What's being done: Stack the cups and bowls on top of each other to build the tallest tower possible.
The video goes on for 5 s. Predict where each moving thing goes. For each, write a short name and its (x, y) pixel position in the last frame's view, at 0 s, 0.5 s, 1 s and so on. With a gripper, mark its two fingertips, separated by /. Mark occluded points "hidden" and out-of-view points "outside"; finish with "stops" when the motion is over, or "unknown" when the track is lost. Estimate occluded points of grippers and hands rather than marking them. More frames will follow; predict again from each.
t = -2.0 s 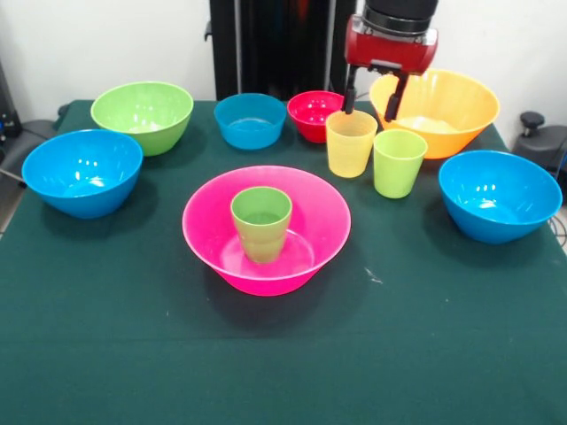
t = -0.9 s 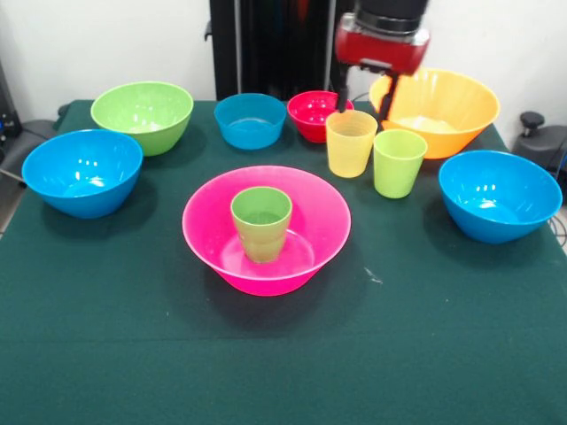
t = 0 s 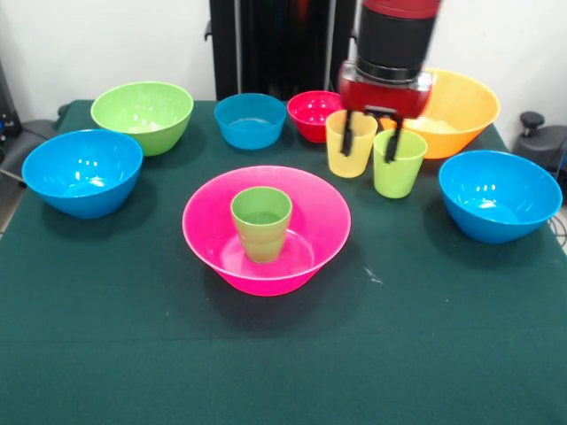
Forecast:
blue plastic bowl: (500, 196) (500, 196) (500, 196) (501, 196) (510, 198) (518, 204) (520, 205) (520, 205) (520, 205) (517, 203) (502, 186)
gripper: (391, 164)/(359, 159) (453, 166)/(421, 163) (457, 167)/(426, 165) (437, 182)/(408, 179) (446, 181)/(417, 179) (460, 177)/(431, 176) (467, 174)/(437, 173) (479, 170)/(448, 169) (485, 175)/(455, 173) (471, 190)/(443, 188) (455, 205)/(427, 202)

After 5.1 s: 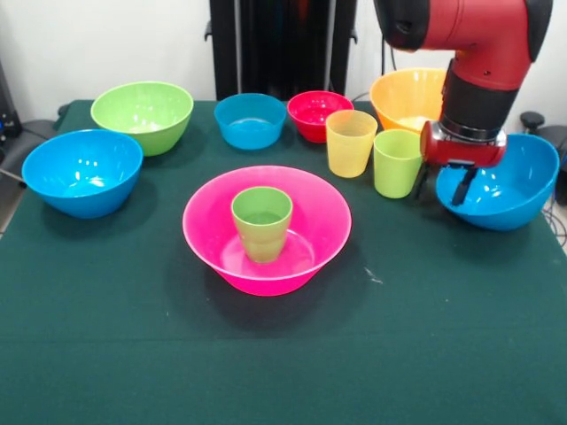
blue plastic bowl: (499, 182) (494, 191) (479, 207) (462, 217) (471, 198) (495, 175) (478, 163) (425, 163) (406, 165) (412, 163) (389, 130)
gripper: (453, 206)/(425, 203) (440, 206)/(430, 205) (422, 209)/(417, 208) (402, 207)/(402, 207) (409, 180)/(409, 180) (439, 153)/(439, 153) (418, 139)/(418, 139) (355, 135)/(355, 135) (339, 140)/(339, 140) (346, 143)/(346, 143) (323, 109)/(323, 109)

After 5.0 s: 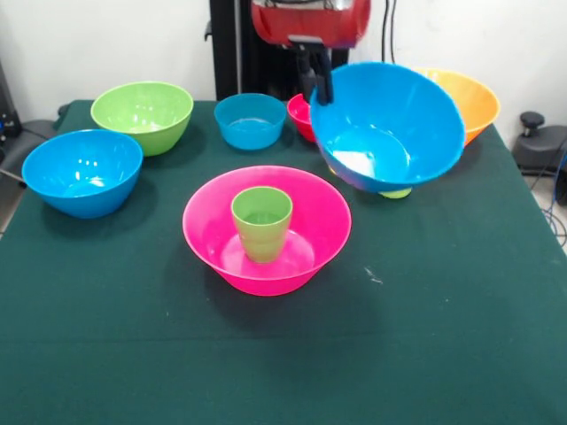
blue plastic bowl: (387, 127) (363, 114) (341, 134) (322, 157) (325, 163) (338, 165) (332, 166) (316, 155) (296, 162) (273, 191) (273, 185)
gripper: (317, 101)/(317, 101) (295, 93)/(295, 93) (275, 121)/(275, 121) (259, 141)/(259, 141) (264, 147)/(264, 147) (274, 150)/(274, 150) (264, 151)/(264, 151) (246, 142)/(246, 142) (221, 154)/(221, 154) (205, 184)/(205, 184) (208, 182)/(208, 182)

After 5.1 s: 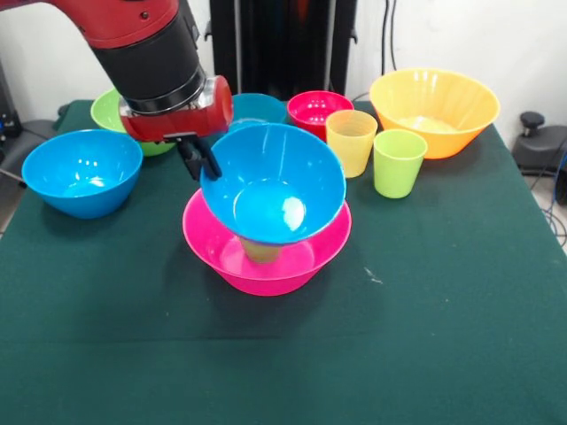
blue plastic bowl: (273, 184) (288, 178) (295, 182) (296, 191) (288, 200) (285, 201) (269, 181) (256, 161) (267, 151) (281, 143) (278, 155)
gripper: (211, 180)/(211, 180) (228, 173)/(228, 173) (236, 176)/(236, 176) (236, 188)/(236, 188) (226, 198)/(226, 198) (223, 199)/(223, 199) (204, 173)/(204, 173) (184, 152)/(184, 152) (204, 144)/(204, 144) (221, 138)/(221, 138) (215, 157)/(215, 157)

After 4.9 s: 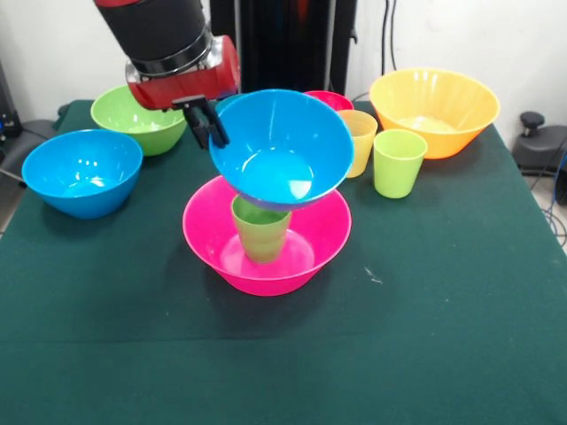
blue plastic bowl: (281, 149) (272, 169) (272, 176) (271, 177) (270, 179) (274, 190) (277, 197) (272, 198) (260, 194) (247, 179) (257, 169)
gripper: (219, 146)/(219, 146) (208, 170)/(208, 170) (211, 174)/(211, 174) (209, 174)/(209, 174) (208, 176)/(208, 176) (210, 186)/(210, 186) (218, 193)/(218, 193) (212, 193)/(212, 193) (200, 190)/(200, 190) (183, 170)/(183, 170) (196, 163)/(196, 163)

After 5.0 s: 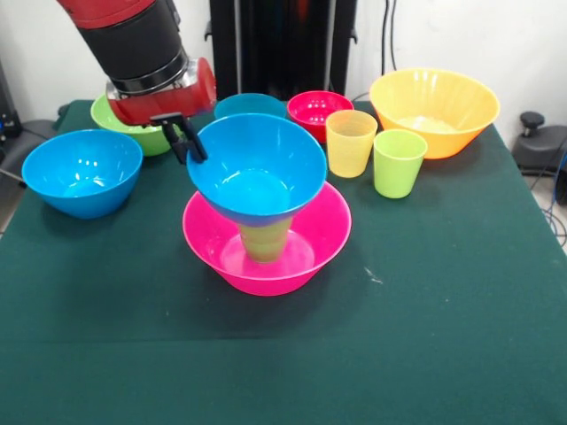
blue plastic bowl: (257, 169) (264, 173) (265, 174) (265, 175) (264, 175) (263, 175) (262, 176) (262, 180) (260, 185) stops
gripper: (198, 163)/(198, 163) (206, 167)/(206, 167) (206, 168)/(206, 168) (206, 168)/(206, 168) (205, 168)/(205, 168) (204, 169)/(204, 169) (203, 169)/(203, 169) (202, 174)/(202, 174) (219, 178)/(185, 184) (218, 180)/(185, 186) (206, 134)/(170, 139)

